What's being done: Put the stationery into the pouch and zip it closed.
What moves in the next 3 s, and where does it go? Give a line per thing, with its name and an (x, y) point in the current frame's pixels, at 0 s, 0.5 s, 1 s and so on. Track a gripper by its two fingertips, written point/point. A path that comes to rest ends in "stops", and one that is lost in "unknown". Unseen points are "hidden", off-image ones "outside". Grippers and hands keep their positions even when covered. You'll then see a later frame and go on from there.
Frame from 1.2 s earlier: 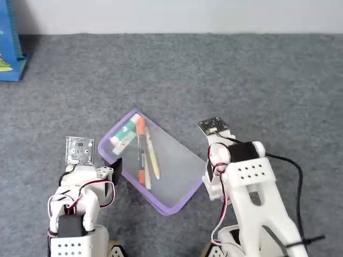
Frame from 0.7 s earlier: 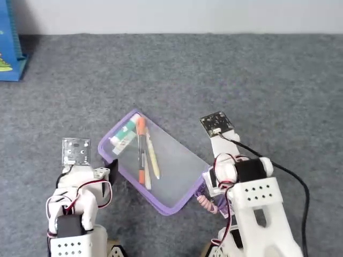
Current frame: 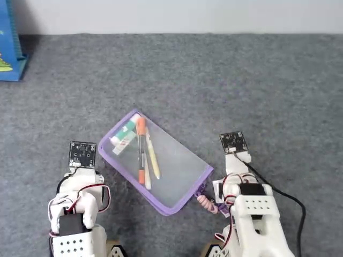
left gripper: (96, 169)/(88, 169) (95, 168)/(88, 169) (94, 168)/(87, 169) (99, 175)/(95, 174) stops
right gripper: (234, 178)/(229, 179) (236, 179)/(232, 180) (239, 181)/(235, 182) (244, 178)/(241, 178) (243, 186)/(240, 186) stops

